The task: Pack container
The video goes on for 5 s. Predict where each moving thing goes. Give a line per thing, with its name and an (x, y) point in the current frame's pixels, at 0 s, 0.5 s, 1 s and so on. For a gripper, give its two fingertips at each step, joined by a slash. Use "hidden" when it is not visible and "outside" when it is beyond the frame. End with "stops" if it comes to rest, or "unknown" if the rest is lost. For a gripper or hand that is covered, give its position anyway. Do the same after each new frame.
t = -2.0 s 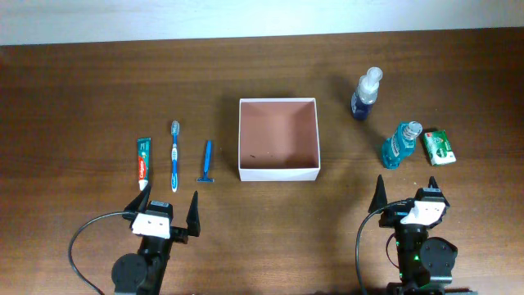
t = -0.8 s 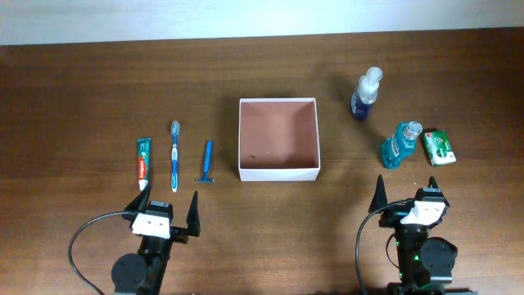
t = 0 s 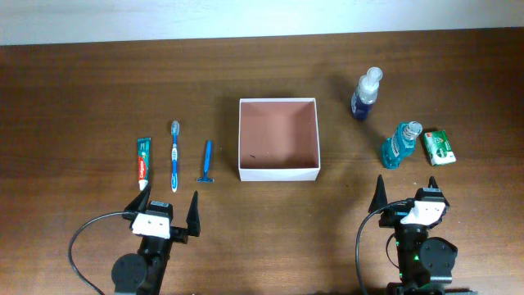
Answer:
robot's left gripper: (151, 185)/(194, 192) (151, 185)/(194, 192) (151, 185)/(194, 192) (148, 178)/(193, 187) (167, 178)/(209, 196) (159, 151)/(203, 167) (177, 129)/(214, 134) (191, 149)/(227, 151) (186, 156)/(222, 155) (188, 161)/(223, 159) (189, 163)/(223, 162)

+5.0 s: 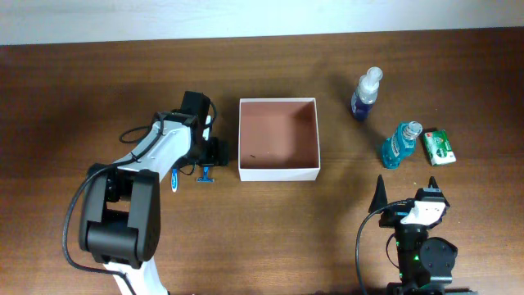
blue razor: (207, 161) (207, 161) (207, 161) (207, 161) (207, 161) (207, 161) (207, 161) (207, 161) (208, 161) (209, 150) (218, 118)
robot's left gripper: (189, 163)/(223, 162) (188, 164)/(223, 162) (192, 164)/(227, 164) (191, 163)/(227, 163) (194, 159)/(229, 159) (192, 159)/(227, 158) (195, 162)/(227, 161) (204, 162)/(218, 162) (208, 166)/(212, 166) (209, 158)/(211, 158) (214, 115)/(216, 115)

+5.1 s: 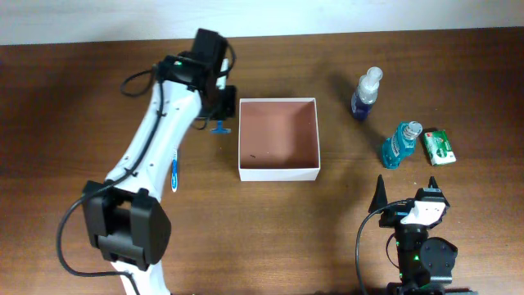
blue razor: (220, 111) (269, 119) (268, 122) (266, 129) (263, 128) (262, 131) (260, 138) (258, 143) stops
robot's left gripper: (223, 112)/(225, 112) (269, 118)/(272, 119) (266, 119)/(268, 119) (264, 130)/(267, 130) (260, 129)/(262, 129) (260, 129)/(262, 129) (259, 137)/(261, 137) (257, 137)/(261, 137) (255, 137)/(260, 137) (247, 114)/(281, 120) (178, 111)/(216, 109)

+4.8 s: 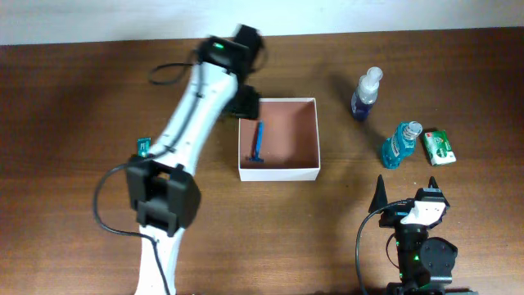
robot's left gripper: (206, 112)/(244, 115) (155, 110)/(193, 105) (160, 137)/(196, 131) (164, 161)/(199, 154) (163, 159)/(198, 153) (161, 161)/(197, 154) (153, 160)/(190, 152) (155, 153)/(191, 146) (158, 157)/(193, 150) (159, 159)/(194, 153) (160, 165)/(194, 158)

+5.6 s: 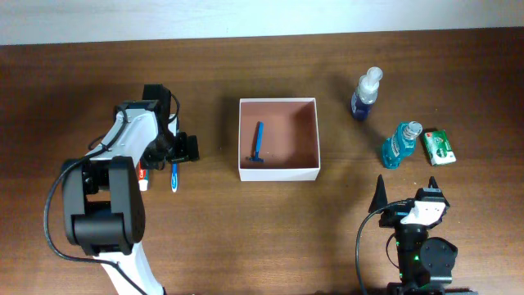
blue and white toothbrush: (174, 156) (174, 156) (174, 156) (174, 159) (191, 124) (247, 122) (256, 116) (255, 118) (255, 125) (257, 133) (253, 133)
robot's left gripper: (160, 167)/(195, 161) (161, 168)/(194, 162) (170, 166)/(181, 164) (175, 168)/(177, 168) (189, 132)/(191, 132) (252, 129)/(253, 129) (253, 121)/(255, 121) (252, 123)/(254, 123) (252, 131)/(254, 131) (256, 139)/(258, 139) (251, 140)/(253, 140)

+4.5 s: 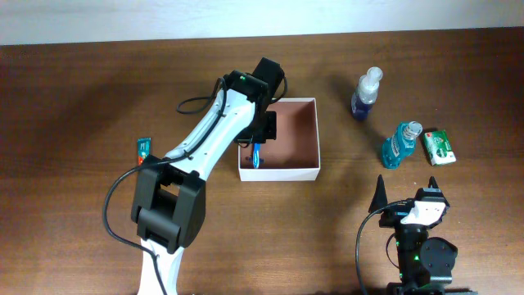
toothpaste tube: (143, 164) (143, 164) (143, 164) (143, 164) (143, 164) (143, 164) (143, 164) (143, 164) (143, 164) (148, 161) (195, 123)
robot's left gripper: (256, 139)/(258, 139) (251, 140)/(253, 140) (250, 142)/(252, 142) (249, 142)/(253, 142) (244, 117)/(264, 118) (146, 111)/(188, 104) (106, 110)/(146, 100) (130, 168)/(166, 158) (136, 170)/(170, 161) (150, 167)/(154, 166) (163, 127)/(166, 126)

